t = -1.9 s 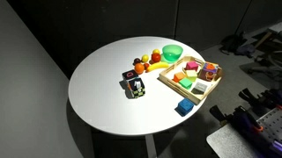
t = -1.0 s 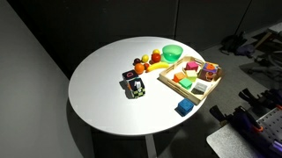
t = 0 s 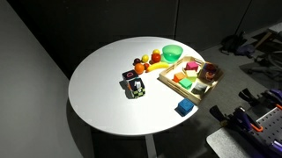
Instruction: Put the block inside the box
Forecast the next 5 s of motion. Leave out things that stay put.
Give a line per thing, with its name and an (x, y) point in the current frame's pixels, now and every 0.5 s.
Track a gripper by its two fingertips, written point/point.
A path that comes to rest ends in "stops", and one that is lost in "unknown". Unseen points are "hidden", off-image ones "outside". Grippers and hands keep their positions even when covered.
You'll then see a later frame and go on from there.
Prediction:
gripper: outside (273, 17)/(267, 24) (251, 26)/(241, 31) (248, 30)/(238, 35) (248, 30)/(238, 36) (239, 42)/(230, 49) (220, 54)/(212, 61) (207, 68)/(200, 77) (204, 80)/(197, 90) (202, 92)/(193, 102) (197, 94)/(187, 103)

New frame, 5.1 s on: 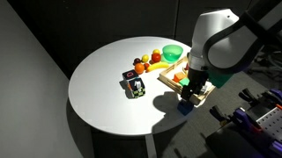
blue block: (185, 107) (185, 107) (185, 107) (185, 107) (185, 107) (185, 107) (185, 107) (185, 107) (183, 106) (182, 102) (182, 95)
gripper: (197, 95)/(186, 103) (197, 95)/(186, 104) (196, 96)/(185, 105) (192, 97)/(182, 106) (190, 100)/(181, 110) (190, 100)/(180, 109) (191, 100)/(181, 110) (191, 103)/(183, 111) (189, 104)/(183, 110) (188, 99)/(182, 104) (187, 91)/(181, 97)

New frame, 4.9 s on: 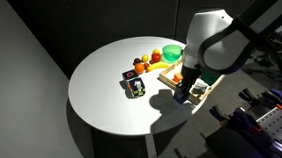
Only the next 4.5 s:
blue block: (181, 97) (186, 91) (193, 86) (200, 79) (203, 79) (205, 80) (208, 81) stops
gripper: (187, 93)/(181, 98) (192, 88)/(186, 93) (199, 83)/(192, 86) (205, 77)/(198, 80) (212, 70)/(202, 73) (216, 62)/(202, 65) (223, 60)/(208, 63) (237, 49)/(219, 55) (244, 38)/(223, 44) unknown

